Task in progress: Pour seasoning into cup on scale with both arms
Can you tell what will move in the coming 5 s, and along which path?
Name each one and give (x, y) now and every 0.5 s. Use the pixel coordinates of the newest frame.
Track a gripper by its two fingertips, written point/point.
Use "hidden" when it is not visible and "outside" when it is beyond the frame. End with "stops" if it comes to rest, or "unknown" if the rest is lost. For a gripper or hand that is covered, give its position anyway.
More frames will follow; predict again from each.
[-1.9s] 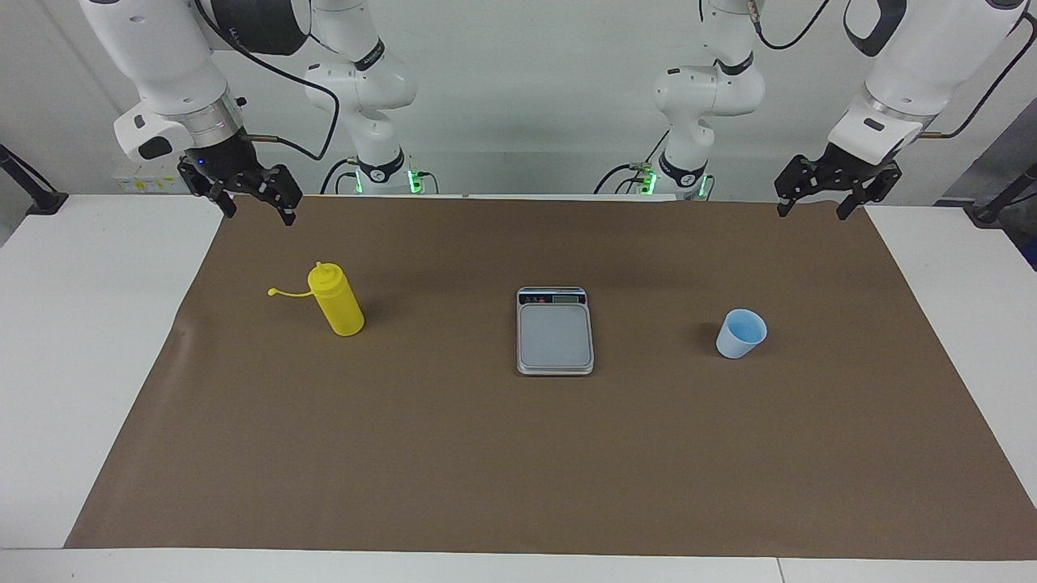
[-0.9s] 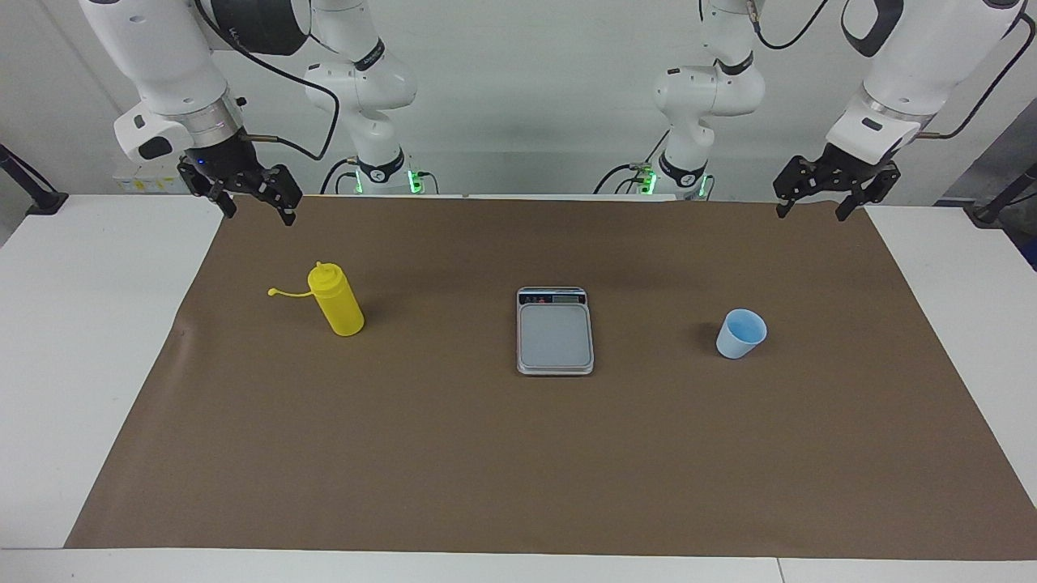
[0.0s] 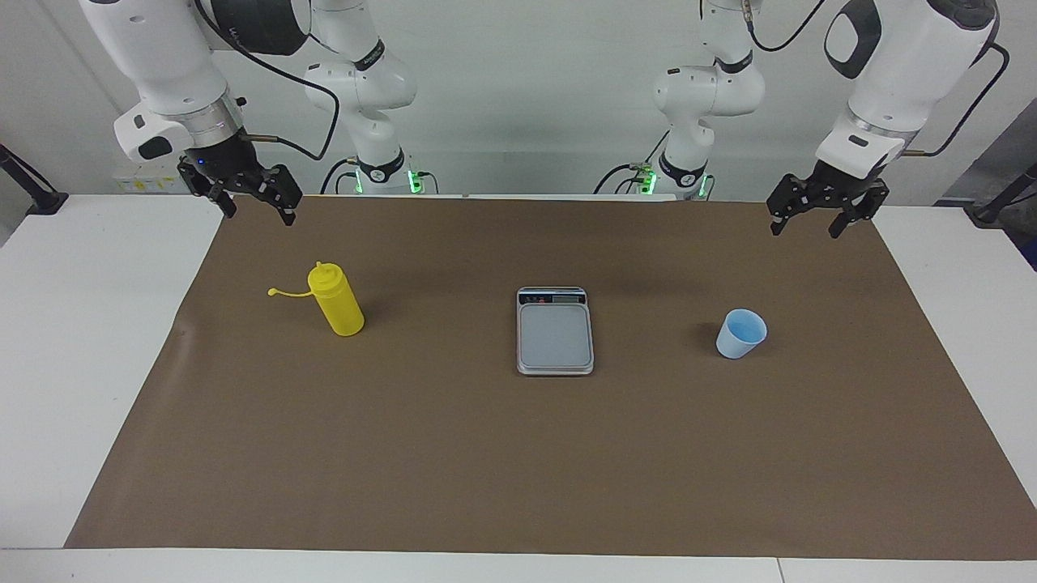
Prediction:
blue plastic cup: (741, 334) (741, 334) (741, 334) (741, 334) (741, 334) (738, 329) (748, 317) (720, 307) (659, 301) (600, 300) (566, 306)
robot's left gripper: (779, 230)/(834, 232) (768, 264)/(818, 262) (750, 309)/(791, 298) (758, 320)/(795, 307) (745, 323)/(781, 310) (749, 323)/(767, 316) (763, 312)/(764, 311) (755, 299)/(756, 298) (668, 295)/(670, 295) (618, 295)/(619, 295) (575, 305)/(577, 305)

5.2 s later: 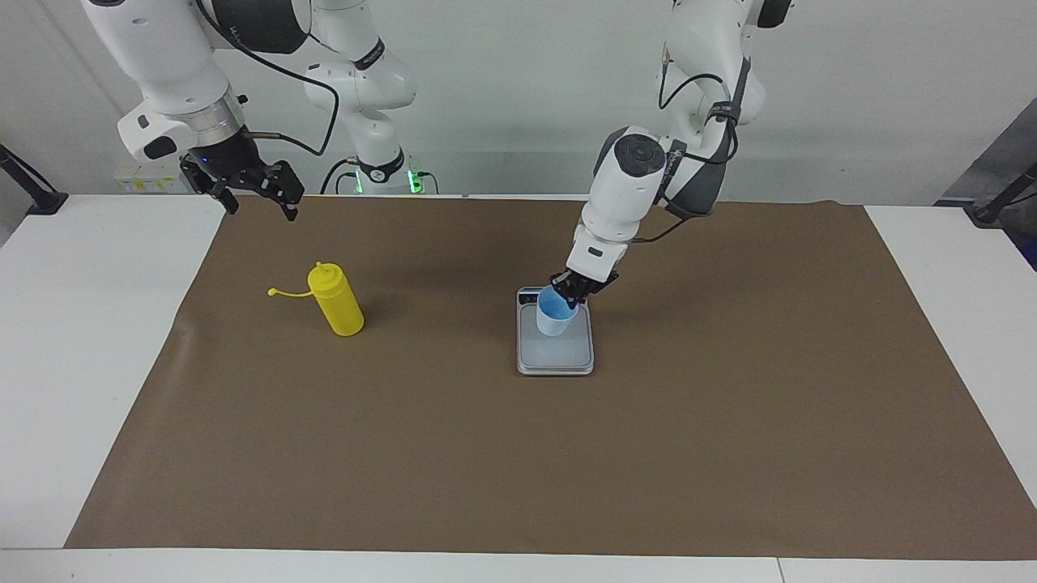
robot's left gripper: (572, 308)/(574, 307) (567, 309)/(569, 308) (566, 308)/(568, 308) (558, 309)/(588, 302) (606, 306)/(650, 295) (699, 303)/(746, 294) (776, 277)/(826, 274) (785, 241)/(840, 242) (785, 235)/(840, 236) (789, 217)/(845, 218) (787, 218)/(843, 219)
robot's right gripper: (235, 209)/(290, 216) (237, 214)/(292, 219) (240, 219)/(295, 224) (243, 221)/(298, 225) (243, 222)/(298, 225) (246, 221)/(301, 223) (254, 230)/(307, 220) (251, 259)/(296, 234) (273, 276)/(309, 245) (293, 296)/(325, 264) (313, 313)/(344, 281)

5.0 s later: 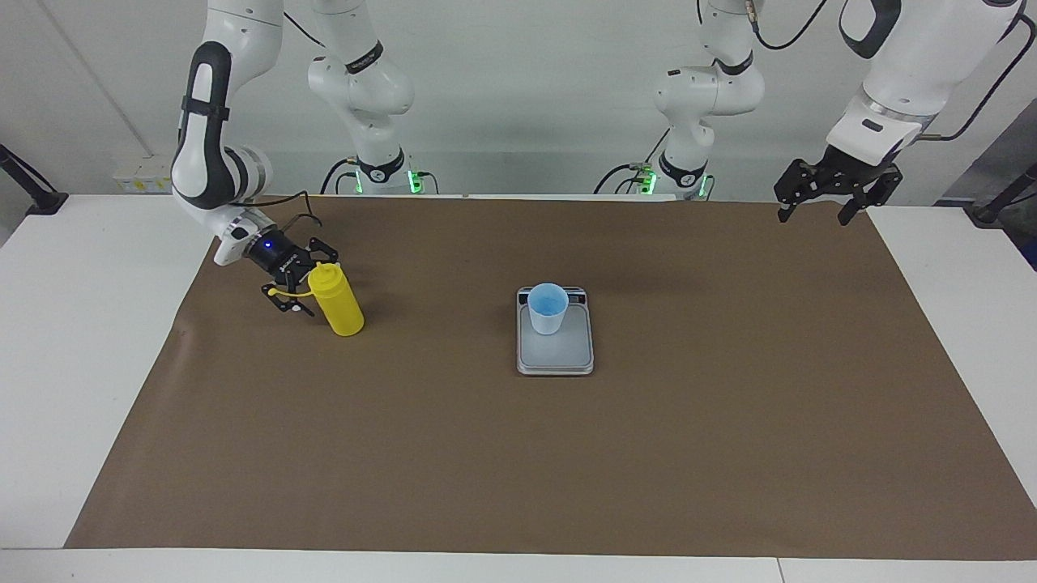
yellow squeeze bottle: (335, 300) (337, 301) (339, 304) (347, 303) (367, 304) (401, 308) (438, 305) (465, 294) (474, 289) (479, 288) (486, 289)
robot's right gripper: (315, 314)/(346, 282) (330, 332)/(359, 299) (344, 332)/(367, 305) (356, 328)/(370, 311) (376, 330)/(391, 312) (416, 335)/(428, 318) (431, 332)/(438, 316) (457, 320)/(461, 306) (470, 315)/(465, 305) (469, 314)/(460, 304) (482, 317)/(470, 307)

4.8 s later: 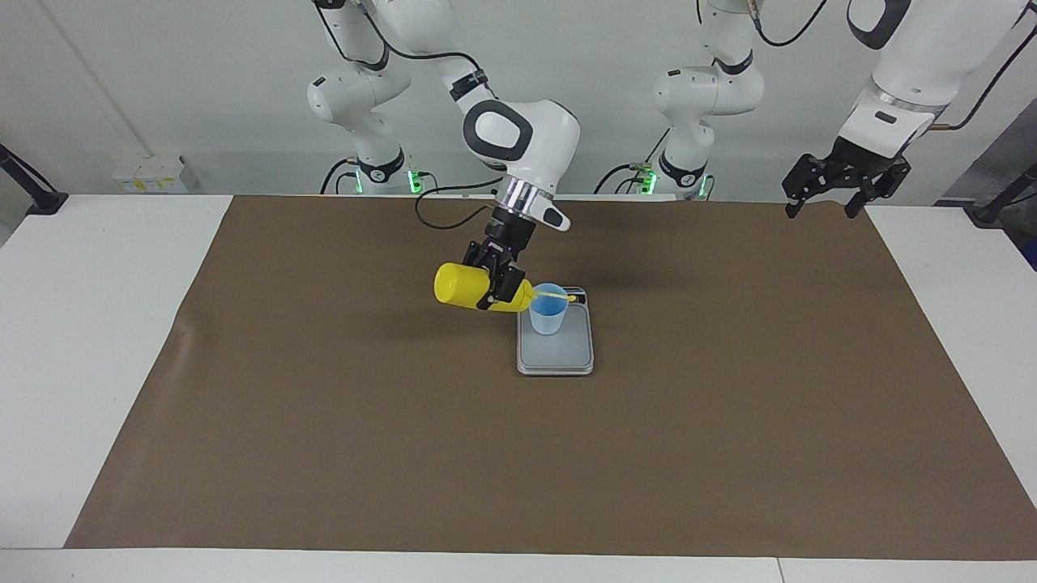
yellow squeeze bottle: (484, 288) (488, 290) (490, 293) (482, 294) (458, 274) (392, 263) (338, 273) (315, 273) (316, 284) (333, 307) (344, 321)
robot's right gripper: (479, 314)/(467, 304) (482, 318)/(470, 308) (486, 319)/(474, 310) (472, 323)/(466, 313) (451, 302)/(451, 290) (385, 292)/(393, 277) (338, 304)/(351, 287) (317, 297)/(332, 279) (332, 311)/(347, 293) (344, 332)/(358, 315) (360, 347)/(373, 331)

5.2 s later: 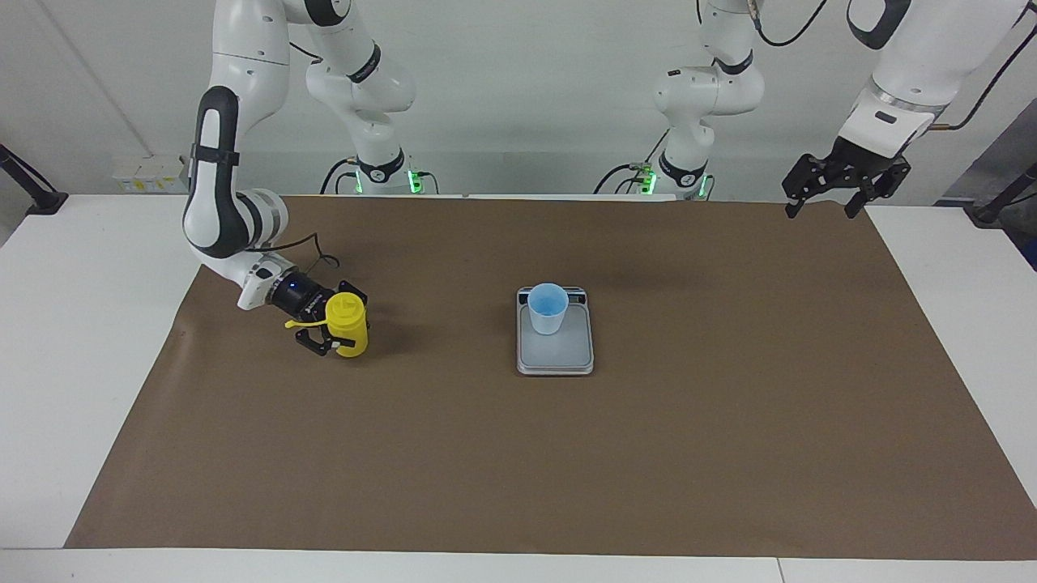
robot's right gripper: (359, 348)/(373, 330) (340, 353)/(369, 317) (321, 344)/(348, 310) (261, 340)/(290, 307) (224, 325)/(264, 292) (208, 294)/(257, 272) (209, 260)/(260, 259) (209, 217)/(263, 223) (231, 191)/(289, 202) (239, 192)/(295, 202) (254, 199)/(309, 207)

